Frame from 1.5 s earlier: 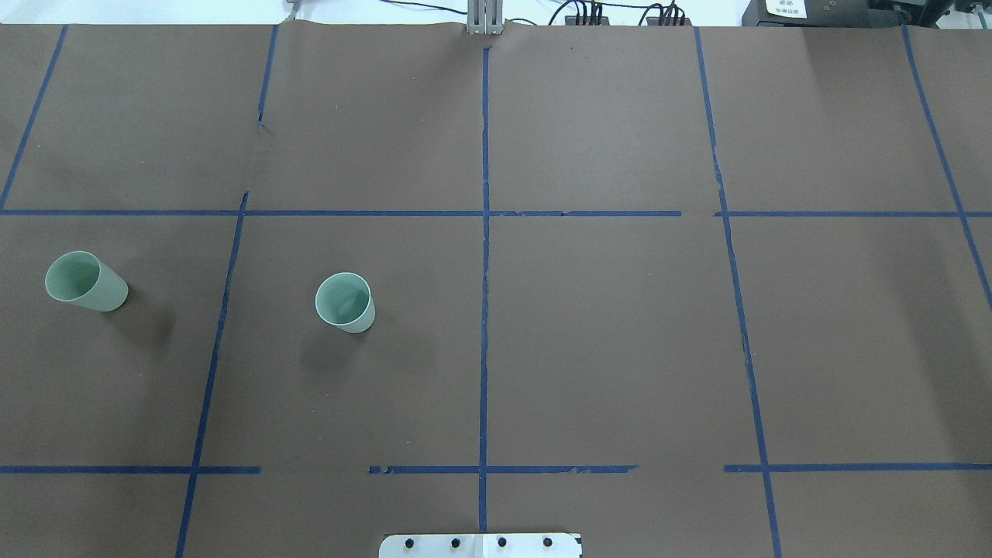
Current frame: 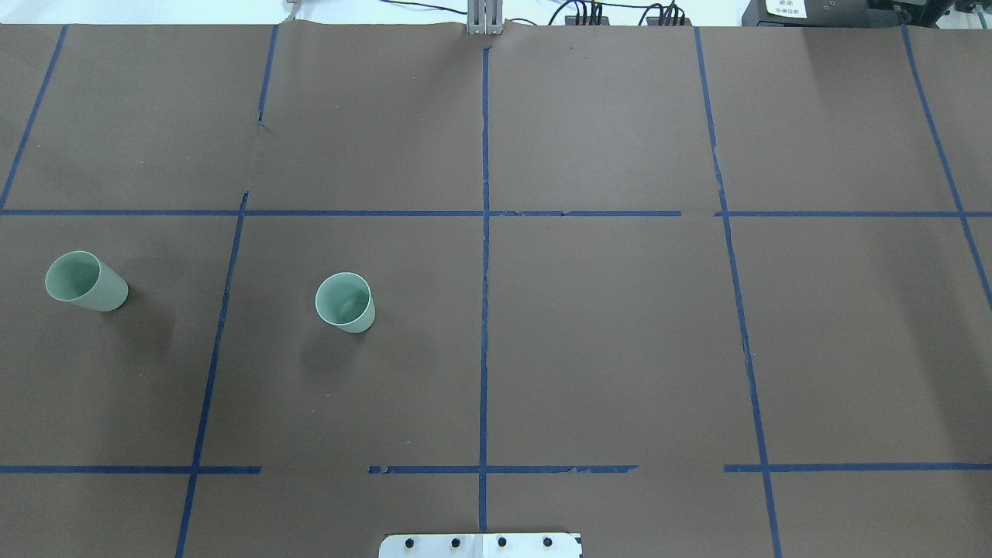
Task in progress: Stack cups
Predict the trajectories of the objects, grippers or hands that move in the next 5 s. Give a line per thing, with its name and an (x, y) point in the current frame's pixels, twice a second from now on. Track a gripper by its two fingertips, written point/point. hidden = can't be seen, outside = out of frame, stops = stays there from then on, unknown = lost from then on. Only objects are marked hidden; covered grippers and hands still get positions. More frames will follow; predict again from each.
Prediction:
mint green cup: (85, 281) (85, 281) (88, 277) (98, 266) (107, 256) (168, 214) (287, 239) (327, 269) (341, 297) stops
robot's left gripper: outside outside/(49, 248) (21, 269)/(74, 268) (60, 275)/(65, 275) (75, 255)/(77, 255) (141, 217)/(142, 217) (258, 242)/(259, 241) (294, 273)/(296, 272) (296, 281)/(301, 279) (265, 281)/(318, 262) (149, 231)/(214, 230)

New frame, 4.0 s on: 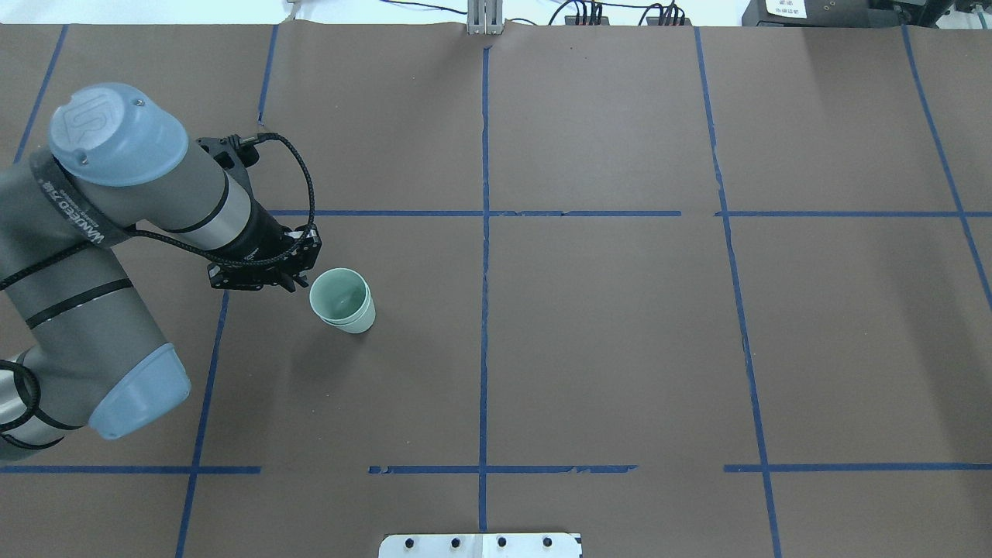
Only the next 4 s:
robot's left gripper: (295, 281)/(301, 278) (263, 281)/(319, 261) (142, 228)/(207, 228) outside outside outside stops

